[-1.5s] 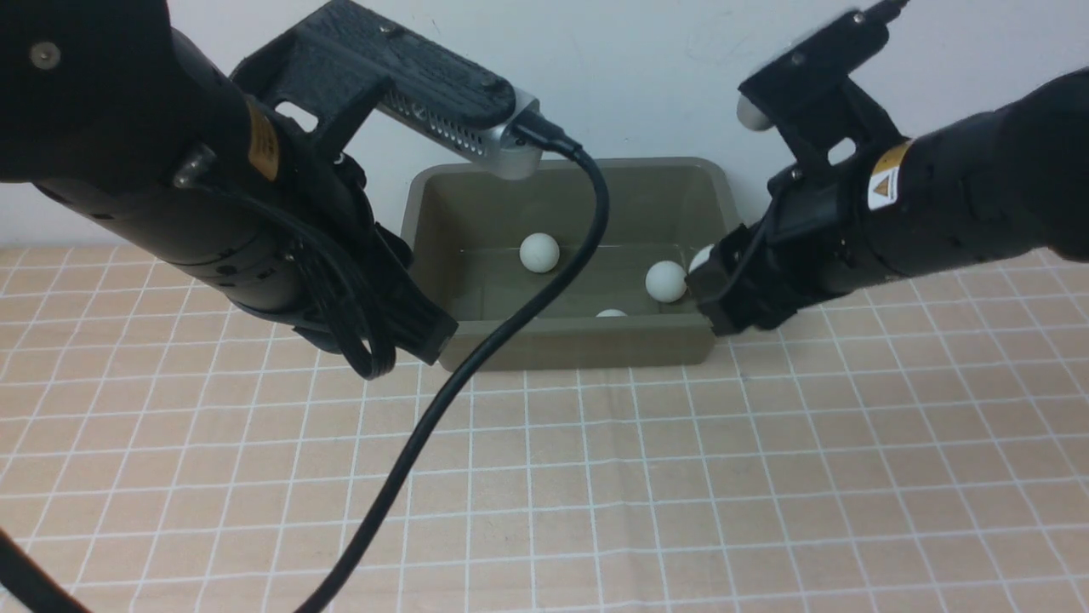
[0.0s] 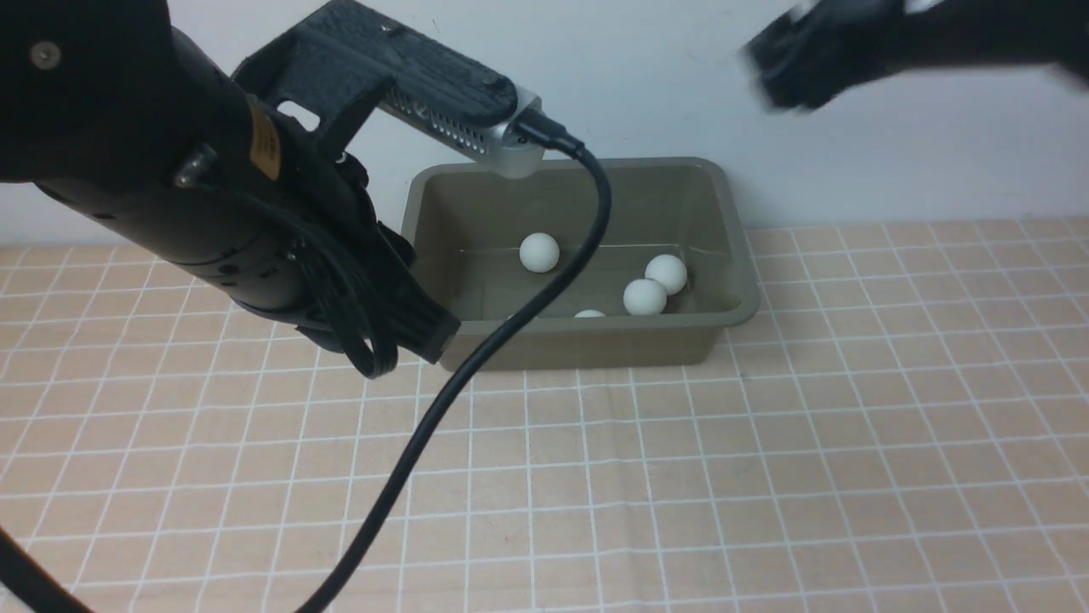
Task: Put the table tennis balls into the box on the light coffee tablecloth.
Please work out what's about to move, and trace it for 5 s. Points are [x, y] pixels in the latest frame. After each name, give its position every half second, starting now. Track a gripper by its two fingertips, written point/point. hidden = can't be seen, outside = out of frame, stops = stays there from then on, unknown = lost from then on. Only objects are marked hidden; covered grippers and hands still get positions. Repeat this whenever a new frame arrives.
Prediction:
white table tennis ball: [645, 298] [615, 281] [592, 268] [580, 266] [579, 271] stops
robot's left gripper: [361, 293]/[396, 315] [381, 272]/[416, 294] [384, 270]/[419, 292] [393, 276]/[428, 298] [394, 277]/[429, 298] [410, 257]/[445, 278] [358, 218]/[395, 240] outside outside outside outside
robot's right gripper: [776, 46]/[842, 1] outside outside [1079, 525]/outside [1046, 577]/outside [1046, 578]/outside [1046, 578]/outside [1044, 584]/outside stops

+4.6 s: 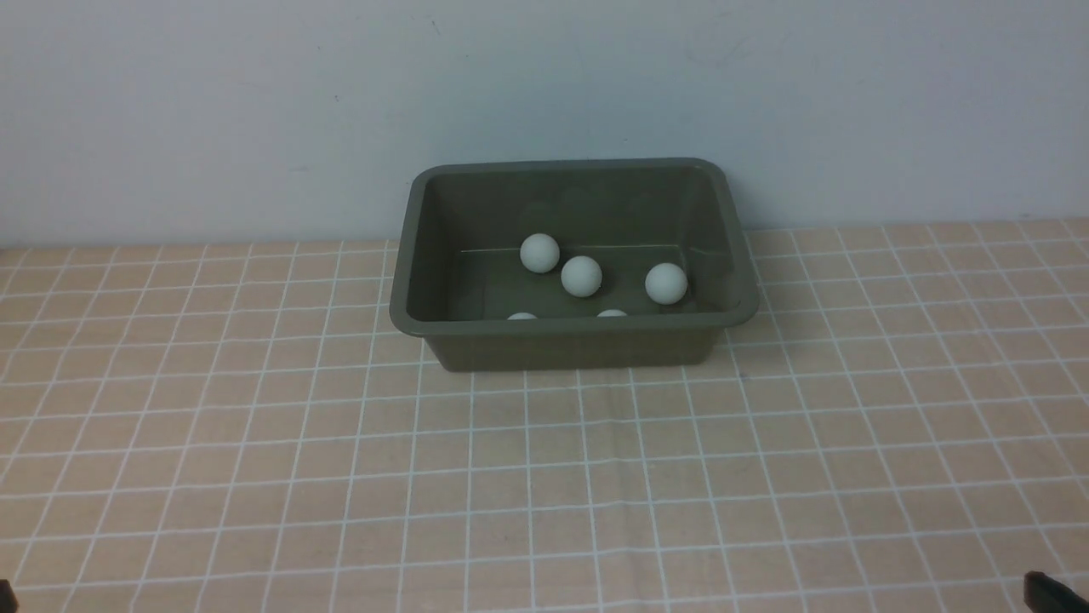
robot's left gripper: outside/[3, 594] outside outside stops
robot's right gripper: [1043, 586]/outside [1043, 591]/outside [1039, 605]/outside outside outside [1042, 607]/outside outside outside stops

